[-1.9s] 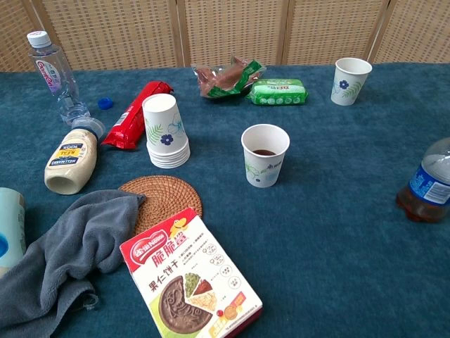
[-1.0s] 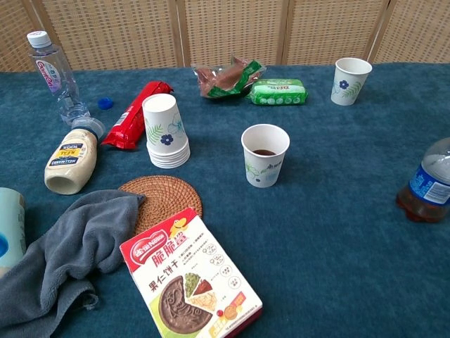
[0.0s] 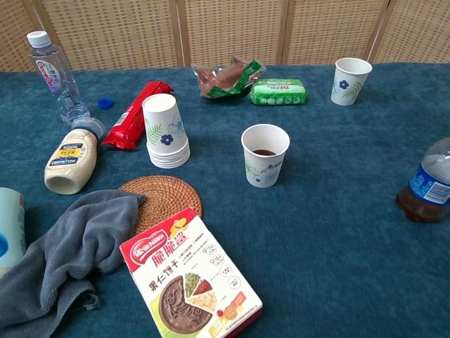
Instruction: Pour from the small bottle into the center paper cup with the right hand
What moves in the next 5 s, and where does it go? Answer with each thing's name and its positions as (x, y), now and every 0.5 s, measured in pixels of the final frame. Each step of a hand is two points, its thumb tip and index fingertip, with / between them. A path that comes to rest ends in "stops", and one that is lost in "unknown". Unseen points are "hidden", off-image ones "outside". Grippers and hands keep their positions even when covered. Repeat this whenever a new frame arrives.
small cola bottle with blue label: (436, 179) (436, 179) (436, 179) (436, 179) (436, 179) (436, 179) (436, 179) (435, 178) (442, 189) (443, 178) (432, 156)
right robot hand: outside outside outside (444, 192)/(431, 123) (438, 195)/(426, 125) (432, 196)/(419, 129) (427, 193)/(413, 128) (419, 199)/(408, 135) (424, 180)/(415, 153) (426, 164)/(417, 142) (411, 145)/(402, 119)

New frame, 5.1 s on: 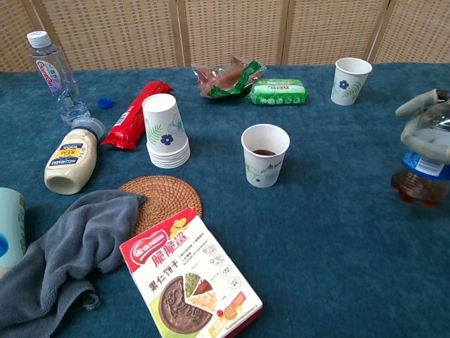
small cola bottle with blue label: (430, 151) (408, 141) (387, 134) (369, 131) (358, 129) (350, 130) (336, 129) (326, 125) (322, 121) (329, 117) (335, 114)
right robot hand: (406, 140)/(398, 113) (374, 147)/(363, 118) (351, 147)/(339, 119) (335, 146)/(323, 121) (327, 145)/(316, 120) (325, 149)/(315, 124) (313, 149)/(301, 125) (308, 148)/(294, 123) (307, 146)/(291, 120) (316, 143)/(296, 118) (323, 141)/(301, 116)

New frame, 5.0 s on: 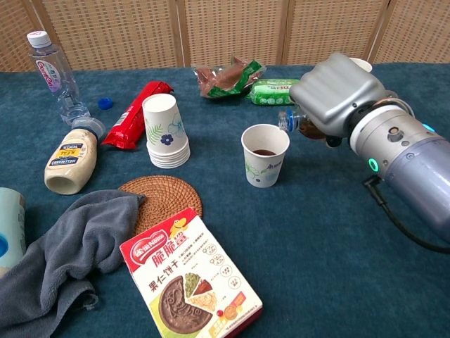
small cola bottle with blue label: (335, 114) (339, 109) (340, 110) (344, 109) (349, 101) (412, 65) (444, 72) hidden hidden hidden hidden
right robot hand: (323, 141)/(301, 116) (327, 138)/(302, 114) (329, 140)/(304, 116) (325, 135)/(307, 110) (319, 119)/(310, 92) (376, 74)/(376, 43) (427, 69)/(432, 43) outside outside outside outside

